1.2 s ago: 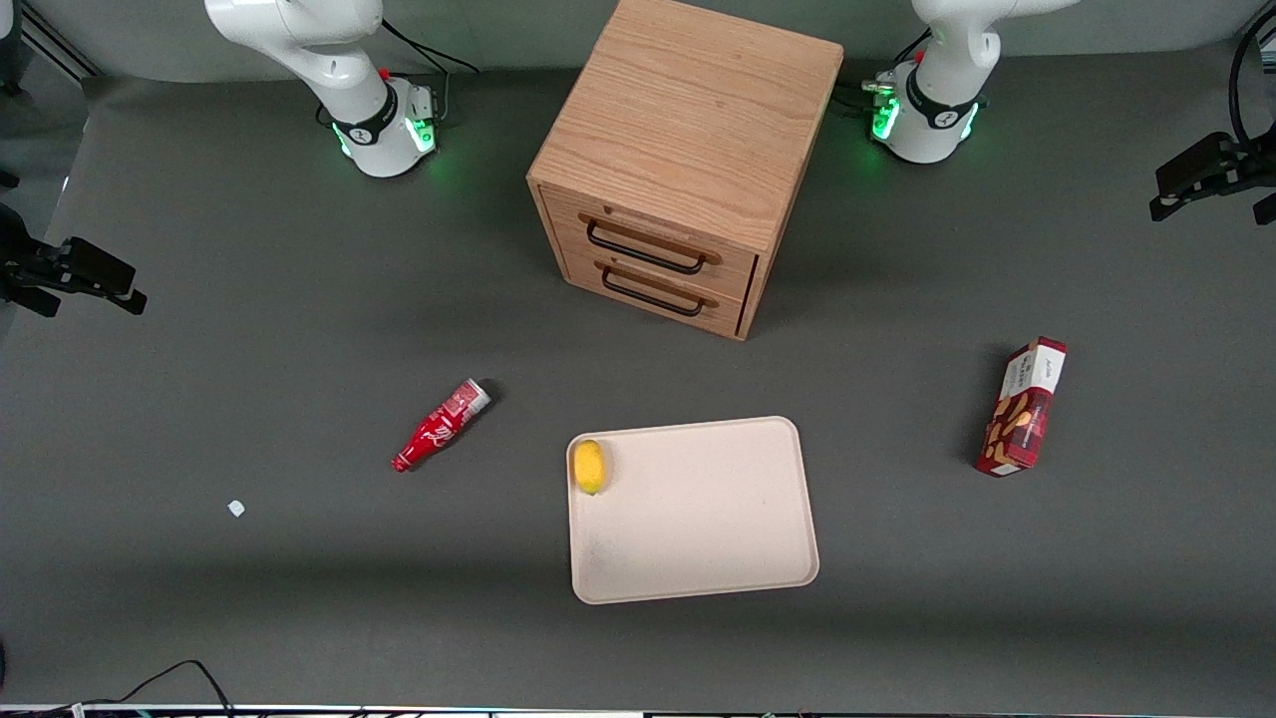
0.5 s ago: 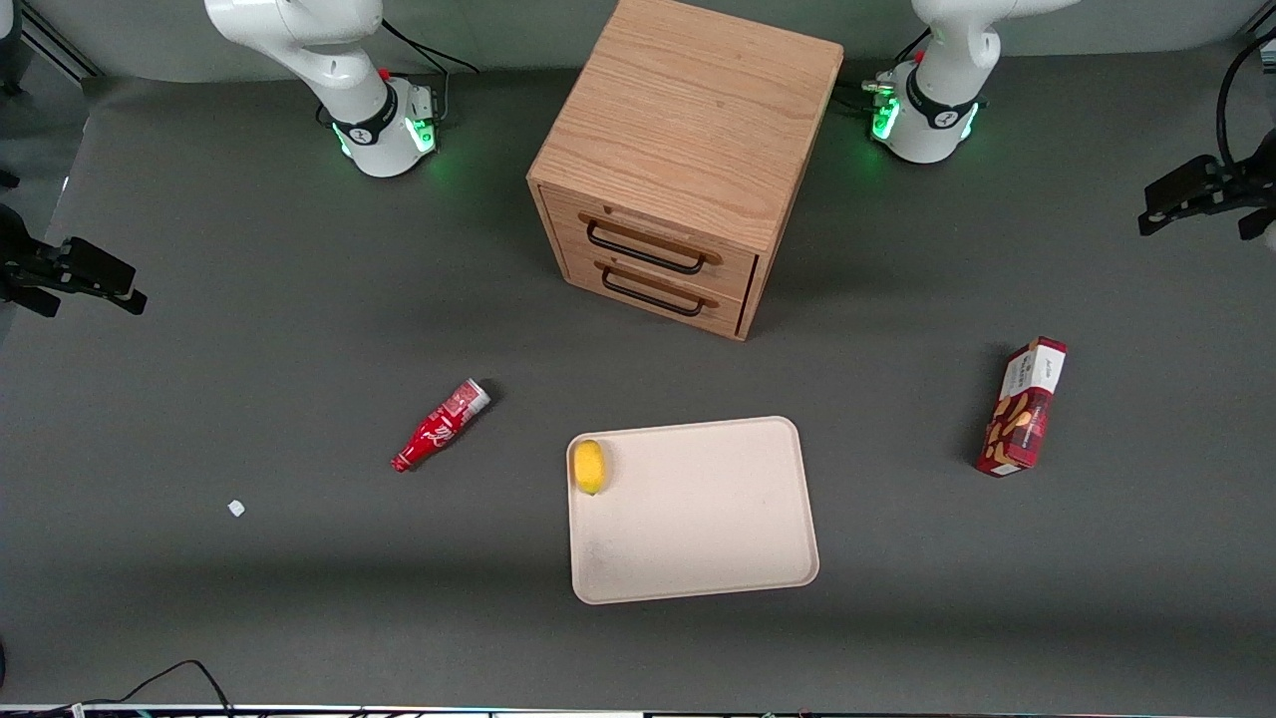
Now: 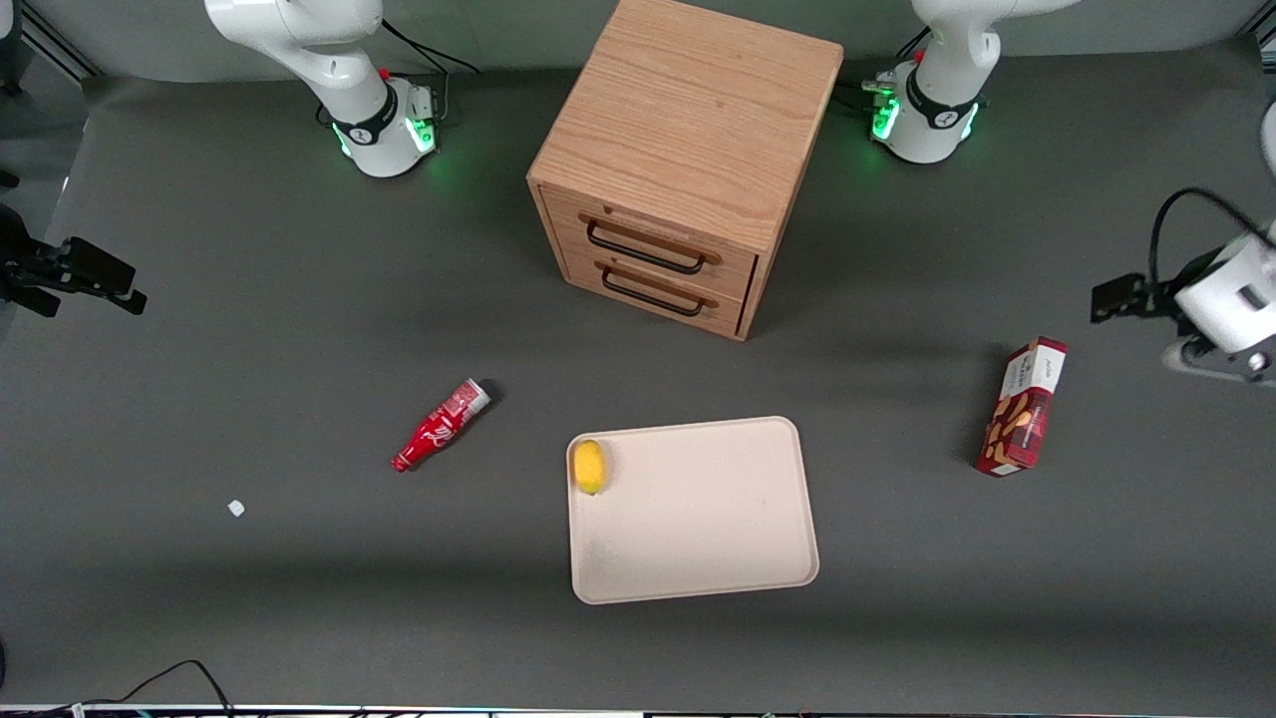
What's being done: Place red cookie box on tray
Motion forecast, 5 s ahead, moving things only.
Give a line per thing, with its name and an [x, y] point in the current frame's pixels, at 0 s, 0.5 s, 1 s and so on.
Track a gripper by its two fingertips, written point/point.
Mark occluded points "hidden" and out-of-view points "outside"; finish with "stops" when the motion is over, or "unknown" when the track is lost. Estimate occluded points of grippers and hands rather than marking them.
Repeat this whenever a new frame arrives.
red cookie box: [1021, 407] [1021, 407] [1021, 407] [1024, 407] [1031, 408] [1038, 409] [1057, 396] [958, 401] [884, 434] [811, 468] [797, 489]
gripper: [1096, 316]/[1176, 327] [1033, 363]/[1100, 376] [1003, 391]/[1063, 405] [995, 398]/[1051, 412] [1011, 408]/[1025, 412] [1029, 413]/[1040, 416] [1092, 392]/[1105, 395] [954, 409]/[966, 408] [843, 453]/[854, 451] [787, 483]/[797, 482] [790, 500]/[800, 499]

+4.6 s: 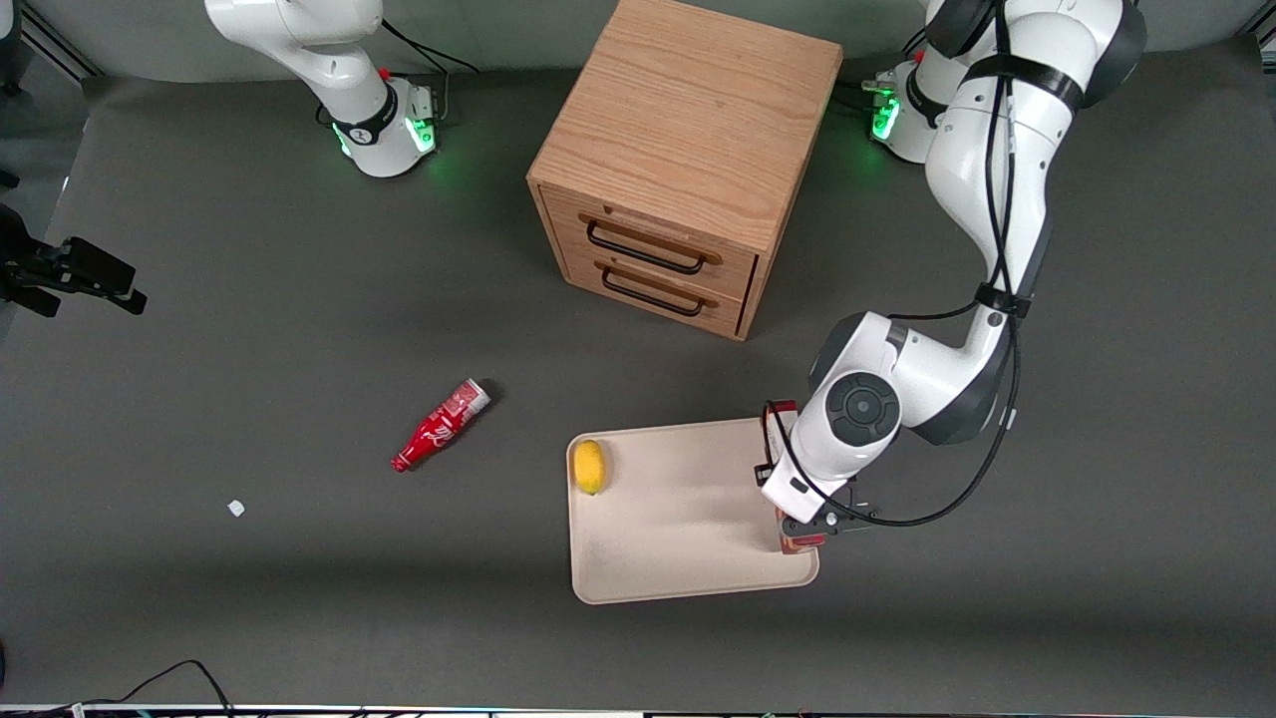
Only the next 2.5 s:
gripper: [787, 484]/[797, 482] [792, 504]/[801, 503] [786, 508]/[811, 504] [778, 526]/[836, 516] [878, 483]/[944, 468] [1073, 318]/[1161, 308]

